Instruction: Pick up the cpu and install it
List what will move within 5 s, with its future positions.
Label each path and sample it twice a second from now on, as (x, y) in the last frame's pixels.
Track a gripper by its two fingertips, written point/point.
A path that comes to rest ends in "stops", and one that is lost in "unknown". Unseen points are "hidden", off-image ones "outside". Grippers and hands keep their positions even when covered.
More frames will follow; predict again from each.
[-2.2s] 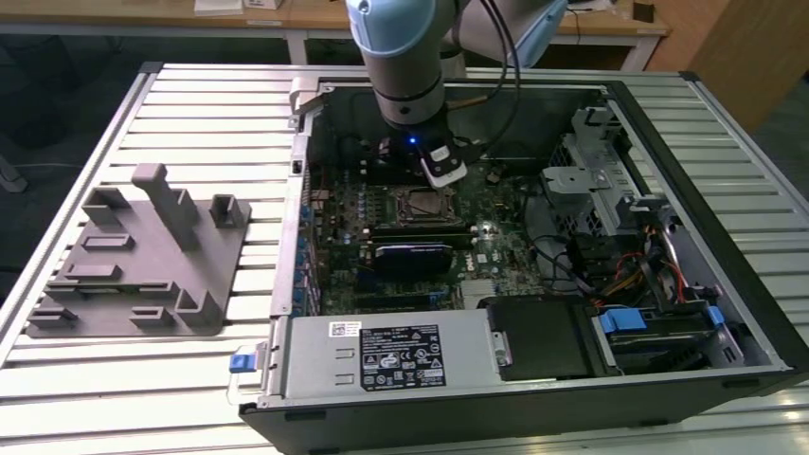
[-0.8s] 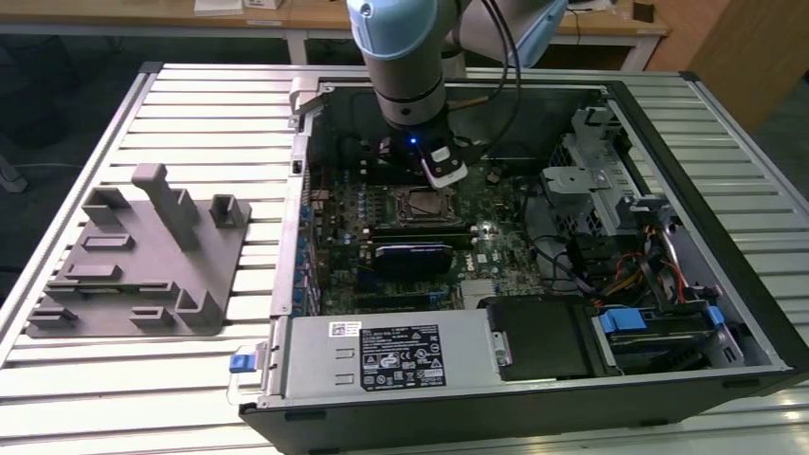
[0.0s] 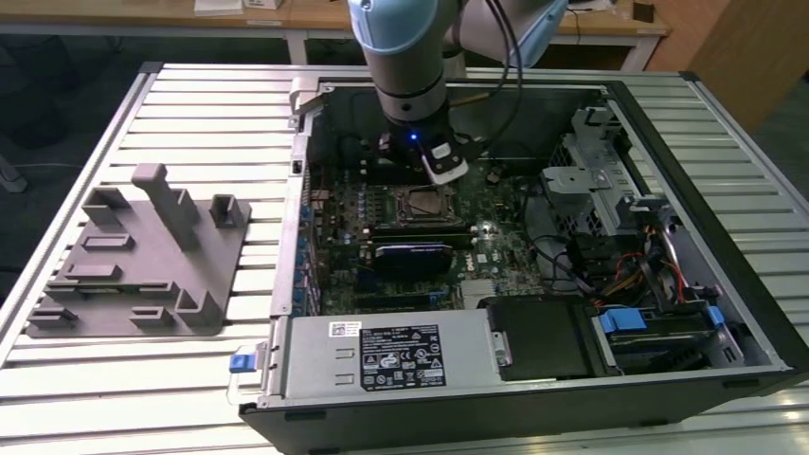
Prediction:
gripper: (430, 175)/(430, 175) (431, 171)/(431, 171) (431, 170)/(431, 170) (432, 172)/(432, 172) (433, 179)/(433, 179) (434, 185)/(434, 185) (435, 188)/(435, 188) (435, 188)/(435, 188) (428, 190)/(428, 190) (422, 192)/(422, 191) (422, 192)/(421, 192)

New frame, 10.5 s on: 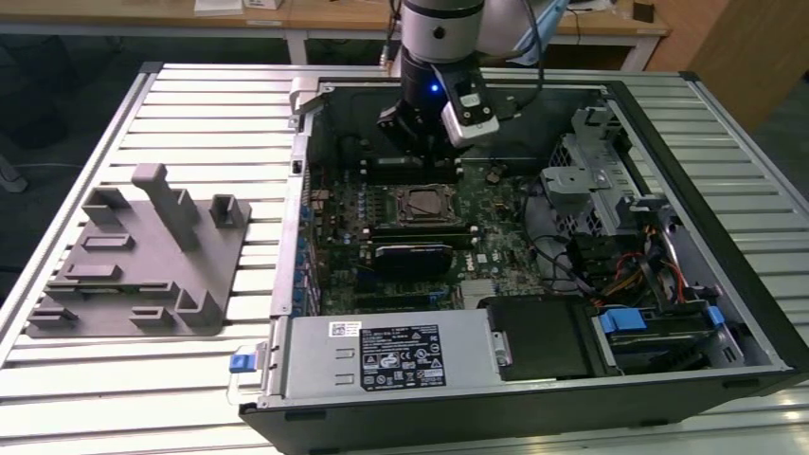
gripper: (428, 176)/(427, 176) (429, 170)/(428, 169) (429, 170)/(428, 170) (429, 174)/(429, 174) (429, 179)/(429, 179) (429, 183)/(429, 183) (430, 188)/(429, 188) (429, 192)/(429, 192) (429, 195)/(429, 195) (428, 201)/(428, 201) (425, 207)/(424, 207)

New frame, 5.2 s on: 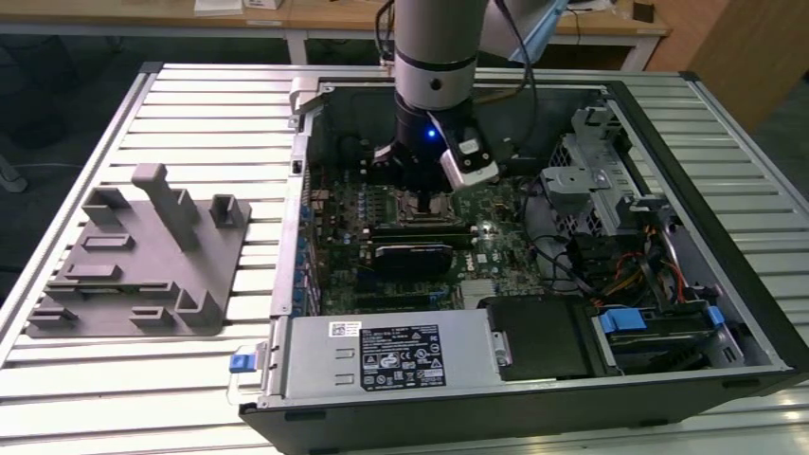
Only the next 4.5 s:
gripper: (423, 208)/(422, 208) (417, 211)/(417, 211) (414, 214)/(414, 214) (413, 215)/(413, 215) (411, 218)/(410, 218) (409, 217)/(409, 217) (407, 218)/(407, 218) (404, 222)/(404, 222) stops

